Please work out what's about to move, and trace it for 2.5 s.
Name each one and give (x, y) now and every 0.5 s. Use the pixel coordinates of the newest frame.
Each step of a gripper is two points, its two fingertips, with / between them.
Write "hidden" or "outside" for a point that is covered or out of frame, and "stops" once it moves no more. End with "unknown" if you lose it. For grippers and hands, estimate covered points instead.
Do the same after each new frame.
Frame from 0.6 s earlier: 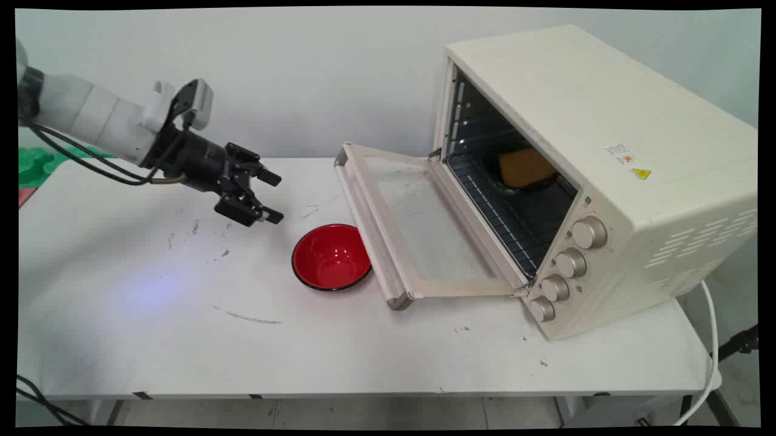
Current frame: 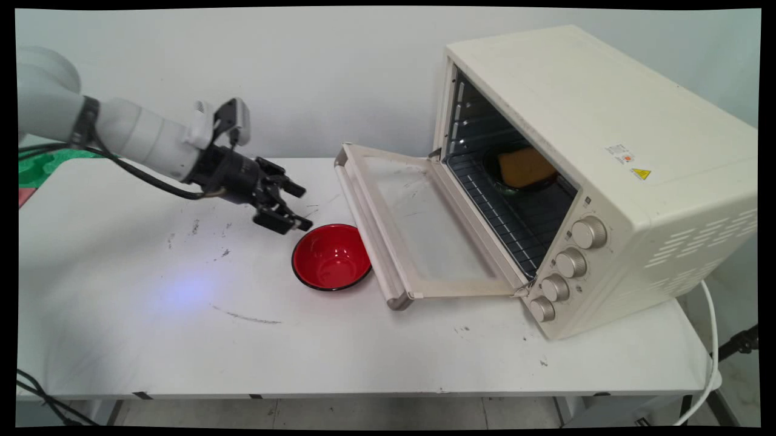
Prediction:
oven door with glass window: (422, 224) (422, 224) (424, 221) (430, 212) (436, 204) (439, 200)
black robot gripper: (304, 193)/(310, 225) (326, 206)/(327, 222) (346, 209)/(344, 214) (363, 194)/(360, 200) (379, 180)/(377, 185) (388, 172)/(386, 177)

